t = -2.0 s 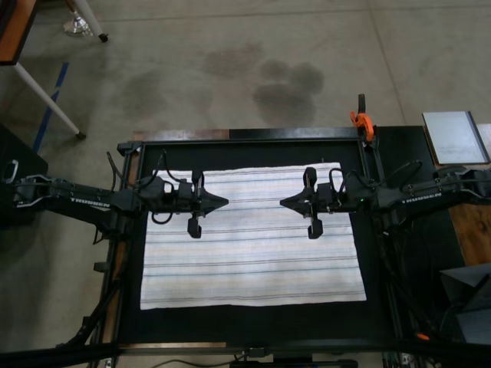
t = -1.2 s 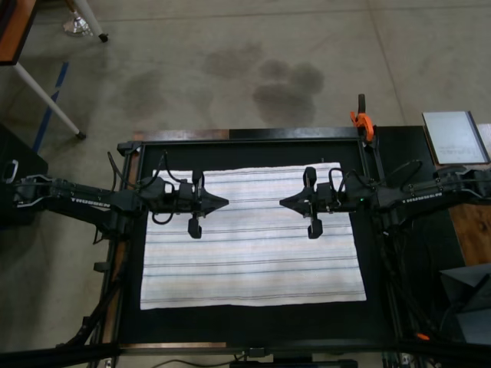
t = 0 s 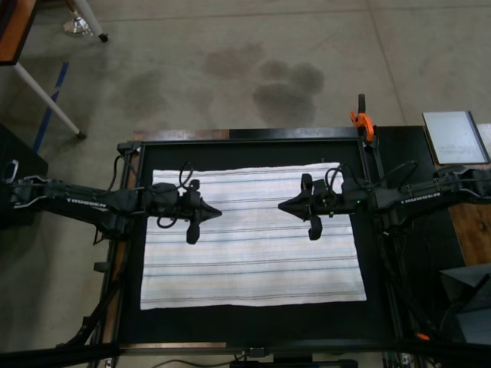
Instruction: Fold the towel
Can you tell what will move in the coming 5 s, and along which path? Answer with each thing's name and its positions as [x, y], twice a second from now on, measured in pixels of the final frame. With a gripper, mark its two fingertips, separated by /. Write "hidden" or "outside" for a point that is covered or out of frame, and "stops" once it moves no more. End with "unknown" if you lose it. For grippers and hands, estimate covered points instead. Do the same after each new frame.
white striped towel: [250, 237] [250, 237] [250, 237] [250, 237] [250, 237] [250, 237] [251, 237] [256, 237] [263, 237] [269, 237] [278, 238]
left gripper: [222, 212]/[222, 215] [180, 196]/[173, 203] [170, 176]/[163, 191] [165, 170]/[160, 186] [163, 171]/[160, 182] [162, 173]/[160, 180] [165, 173]/[164, 176] [184, 169]/[184, 172] [205, 169]/[205, 172] [234, 175]/[234, 178] [267, 178]/[266, 181]

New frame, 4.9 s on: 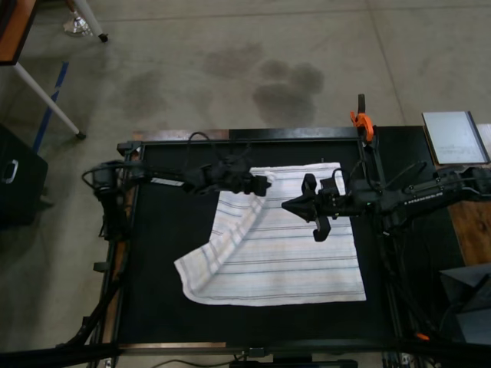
white striped towel: [275, 238] [287, 237] stops
left gripper: [261, 177]/[260, 180] [291, 181]/[290, 184] [300, 183]/[299, 187] [301, 178]/[293, 190] [271, 172]/[261, 182] [242, 172]/[236, 181] [226, 185]/[226, 190] [219, 189]/[219, 192] stops
right gripper: [282, 204]/[282, 206] [286, 209]/[286, 212] [287, 215]/[287, 217] [286, 222]/[286, 225] [285, 217]/[285, 219] [290, 208]/[289, 210] [300, 199]/[298, 206] [308, 187]/[307, 200] [311, 185]/[308, 199] [311, 187]/[309, 196] [311, 189]/[310, 193]

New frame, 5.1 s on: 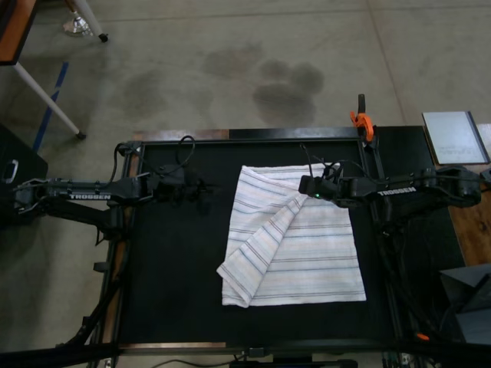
white striped towel: [290, 236] [296, 234] [299, 232] stops
right gripper: [311, 189]/[311, 192] [321, 174]/[321, 177] [332, 175]/[331, 178] [336, 172]/[334, 178] [341, 170]/[337, 178] [325, 179]/[323, 191] [296, 213]/[298, 223] [277, 232]/[284, 239] [272, 231]/[283, 235] stops

